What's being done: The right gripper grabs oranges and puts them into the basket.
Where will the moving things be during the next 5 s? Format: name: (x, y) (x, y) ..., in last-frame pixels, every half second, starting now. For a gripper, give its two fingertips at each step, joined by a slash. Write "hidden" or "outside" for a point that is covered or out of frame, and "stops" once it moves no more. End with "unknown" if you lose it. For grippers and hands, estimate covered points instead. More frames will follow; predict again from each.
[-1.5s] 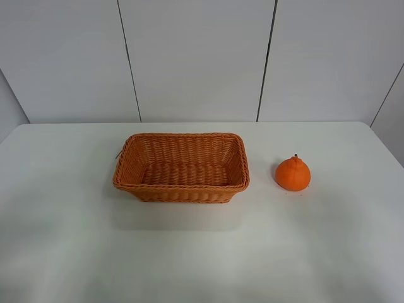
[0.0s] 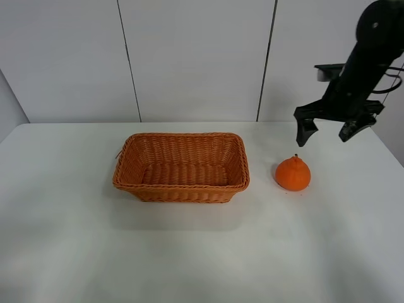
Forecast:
orange with stem: (293, 174) (293, 174) (293, 174) (295, 175) (293, 164) (261, 132) (218, 129) (182, 161) (183, 169) (181, 166) (181, 166)
black right gripper: (300, 146)/(343, 141) (287, 161)/(326, 156) (275, 175)/(311, 170) (275, 179)/(310, 172) (283, 164)/(304, 153) (250, 133)/(271, 122) (207, 130)/(228, 119) (169, 158)/(194, 147) (172, 146)/(206, 133) (213, 112)/(250, 103) (281, 103)/(320, 101)

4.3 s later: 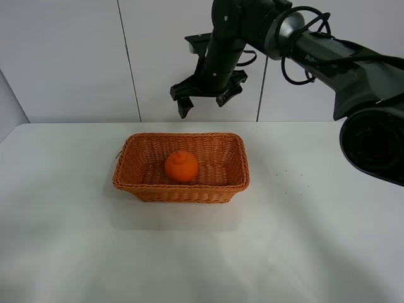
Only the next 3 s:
black right gripper: (183, 118)/(220, 106) (265, 101)/(302, 97) (298, 115)/(340, 113) (324, 134)/(373, 133) outside outside outside

